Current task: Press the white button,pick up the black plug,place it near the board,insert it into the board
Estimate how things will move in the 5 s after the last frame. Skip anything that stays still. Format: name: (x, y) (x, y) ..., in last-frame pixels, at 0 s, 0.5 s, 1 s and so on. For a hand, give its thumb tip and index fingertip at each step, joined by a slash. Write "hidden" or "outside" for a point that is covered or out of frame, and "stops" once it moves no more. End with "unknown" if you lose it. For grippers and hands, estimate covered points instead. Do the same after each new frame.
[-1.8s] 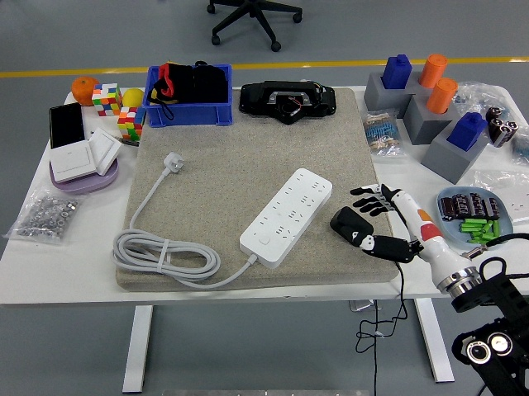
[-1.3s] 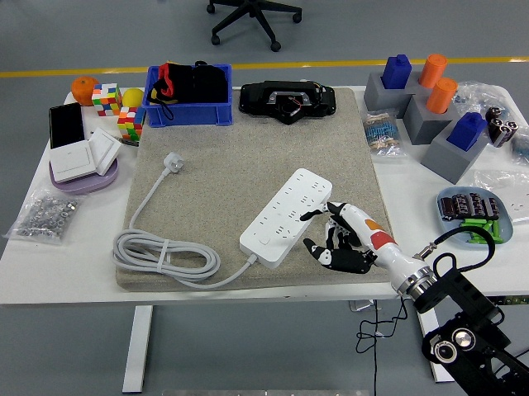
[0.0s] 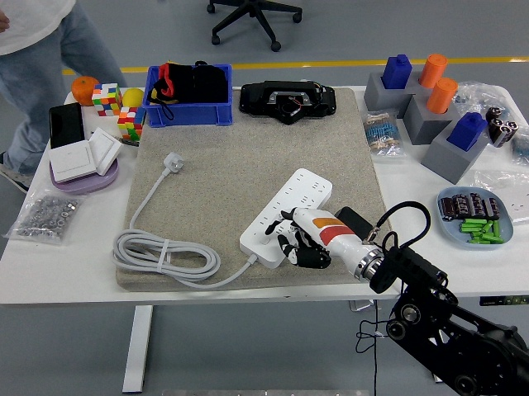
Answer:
black and white robot hand: (279, 237)/(266, 233) (278, 236)/(265, 234) (278, 240)/(264, 239) (279, 241)/(265, 240) (277, 231)/(263, 230) (288, 213)/(275, 213) (321, 206)/(315, 189) (341, 227)/(353, 179) (345, 240)/(360, 196) (343, 246)/(355, 205) (337, 243)/(346, 205)
human hand on the left: (8, 20)/(7, 29) (35, 56)/(34, 65) (77, 35)/(73, 38) (116, 13)/(111, 14) (135, 19)/(130, 20) (145, 24)/(141, 26) stops
human hand on the right: outside (260, 56)/(292, 64) (276, 127)/(319, 145) (289, 176)/(331, 200) (288, 177)/(329, 200) (286, 178)/(330, 199) (286, 179)/(331, 196) stops

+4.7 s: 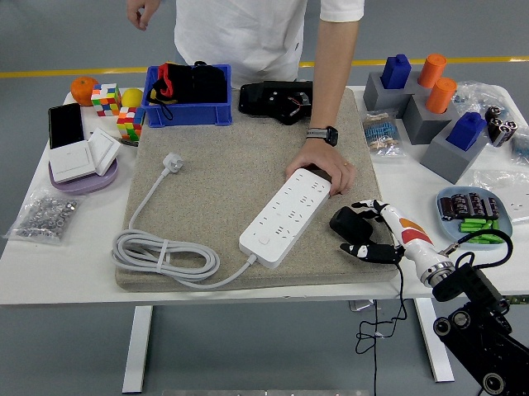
black plug adapter: (351, 226) (351, 226) (351, 226) (352, 226) (353, 220) (341, 204) (320, 198) (318, 197) (317, 196) (320, 199) (317, 203)
black and white robot hand: (341, 246)/(352, 205) (334, 240)/(342, 205) (337, 233)/(343, 206) (339, 231)/(344, 206) (342, 227)/(346, 200) (331, 213)/(334, 184) (312, 207)/(313, 177) (310, 205)/(312, 177) (308, 205)/(310, 177) (311, 207)/(313, 179) (308, 210)/(309, 182)

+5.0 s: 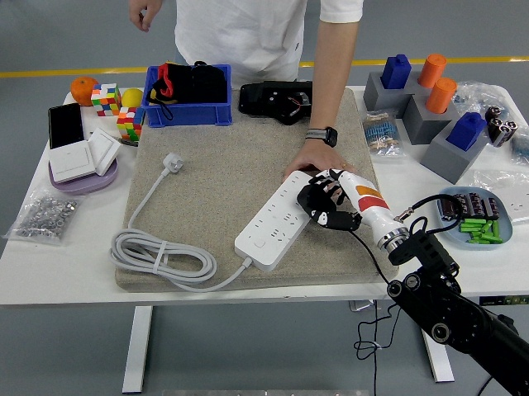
black and white robot hand: (308, 210)/(309, 182) (306, 208)/(308, 180) (306, 210)/(308, 181) (307, 211)/(309, 184) (306, 213)/(308, 183) (301, 220)/(304, 180) (296, 222)/(300, 176) (288, 217)/(293, 169) (303, 218)/(318, 158) (316, 245)/(330, 193) (307, 244)/(324, 195)
human hand on the left: (145, 29)/(142, 31) (146, 29)/(143, 31) (146, 29)/(143, 31) (146, 29)/(143, 31) (145, 30)/(142, 31) (146, 30)/(142, 32) (148, 32)/(144, 34) (145, 34)/(141, 36) (143, 33)/(140, 35) (143, 34)/(140, 36) (142, 44)/(138, 55)
human hand on the right: (283, 181)/(331, 196) (284, 179)/(331, 196) (283, 179)/(331, 196) (283, 180)/(331, 196) (283, 180)/(331, 196) (282, 180)/(331, 196) (282, 179)/(331, 196) (281, 177)/(331, 196) (283, 178)/(332, 196) (284, 178)/(330, 196) (256, 136)/(278, 152)

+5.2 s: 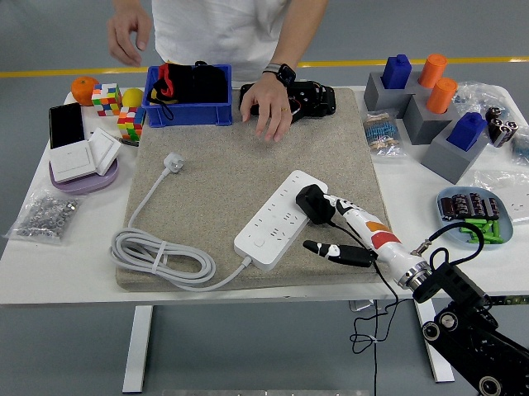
black and white robot hand: (304, 243)/(322, 196) (293, 240)/(311, 192) (285, 237)/(299, 189) (279, 236)/(288, 189) (279, 239)/(288, 192) (272, 228)/(279, 180) (279, 210)/(286, 159) (322, 196)/(333, 146) (378, 192)/(399, 148) (419, 185)/(448, 147) (445, 182)/(478, 151)
human hand on the left: (142, 48)/(138, 63) (238, 205)/(237, 229) (249, 217)/(247, 240) (246, 218)/(247, 240) (244, 218)/(248, 240) (242, 220)/(245, 241) (242, 221)/(244, 240) (235, 185)/(233, 207) (223, 133)/(217, 159) outside outside
human hand on the right: (245, 120)/(258, 134) (281, 58)/(295, 60) (266, 64)/(280, 67) (264, 68)/(277, 72) (263, 68)/(275, 72) (263, 68)/(276, 71) (265, 67)/(277, 70) (279, 67)/(290, 71) (274, 61)/(282, 67) (178, 43)/(187, 49) outside

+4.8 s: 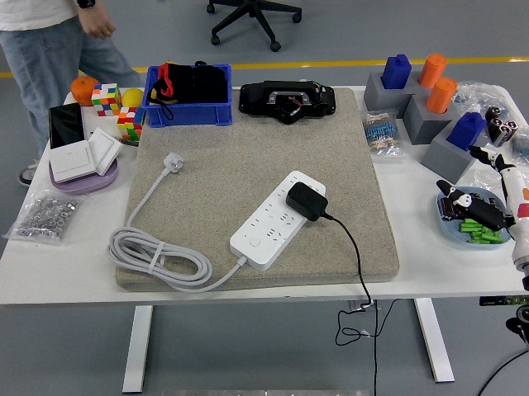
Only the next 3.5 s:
black and white robot hand: (437, 183)/(469, 148) (457, 179)/(491, 154) (477, 176)/(514, 151) (491, 174)/(525, 150) (497, 177)/(527, 153) (496, 178)/(527, 153) (497, 175)/(527, 150) (500, 172)/(527, 147)

